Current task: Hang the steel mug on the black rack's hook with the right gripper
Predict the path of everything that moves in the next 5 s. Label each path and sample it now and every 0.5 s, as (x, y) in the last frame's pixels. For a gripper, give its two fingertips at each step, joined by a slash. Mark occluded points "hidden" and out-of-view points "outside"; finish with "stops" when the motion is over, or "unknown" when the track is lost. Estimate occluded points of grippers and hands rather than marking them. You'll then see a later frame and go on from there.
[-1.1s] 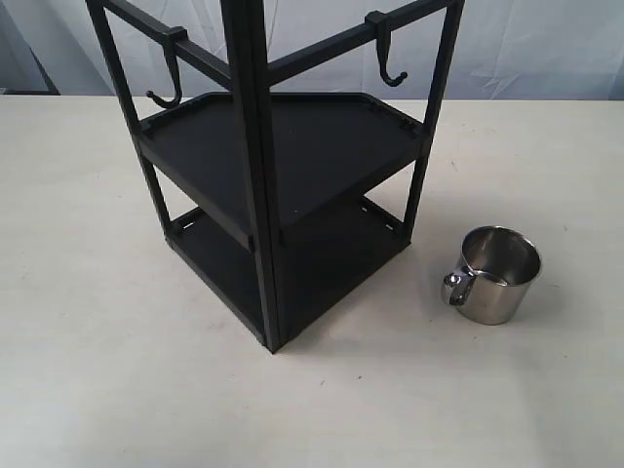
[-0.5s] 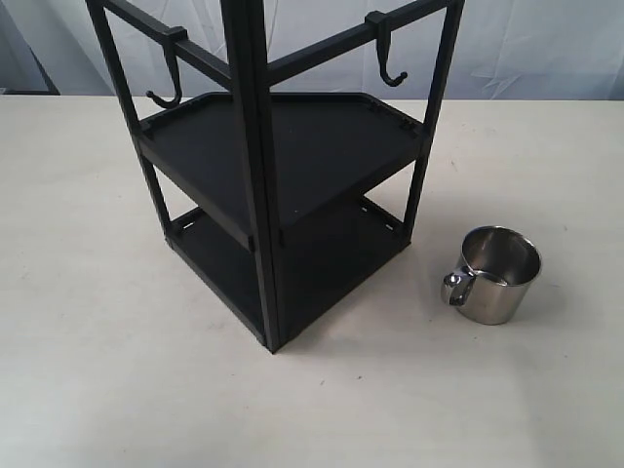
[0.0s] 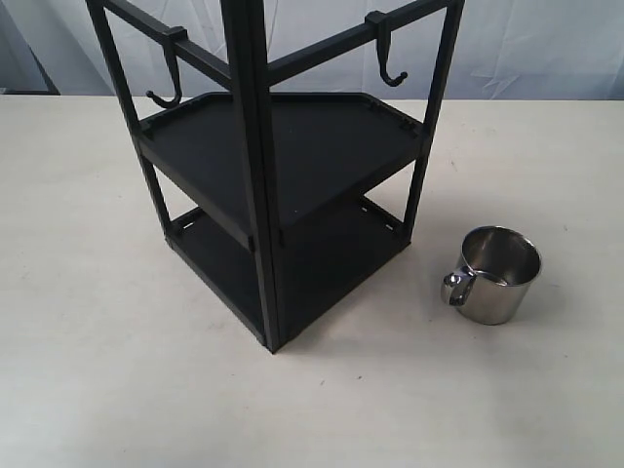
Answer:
steel mug: (494, 276) (494, 276) (494, 276) (486, 287) (439, 227) (431, 138) (423, 110) (422, 117) (421, 123) (418, 133) (409, 144)
robot's right gripper: outside (561, 203)/(562, 203) (518, 251)/(562, 259) (517, 293)/(520, 294) (468, 228)/(469, 230) (457, 158)/(458, 160) (444, 146)/(445, 149) (437, 157)/(437, 159) (437, 148)/(440, 157) (434, 130)/(450, 173) (459, 96)/(475, 141)

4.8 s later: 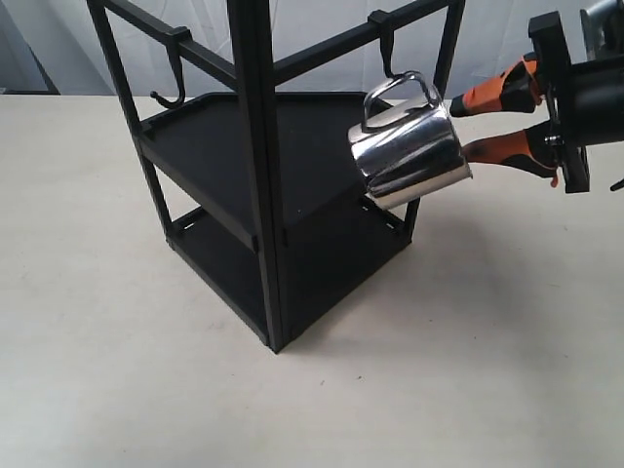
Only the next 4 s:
robot's right gripper: (449, 106)/(464, 150) (531, 91)/(555, 125) outside outside outside outside stops

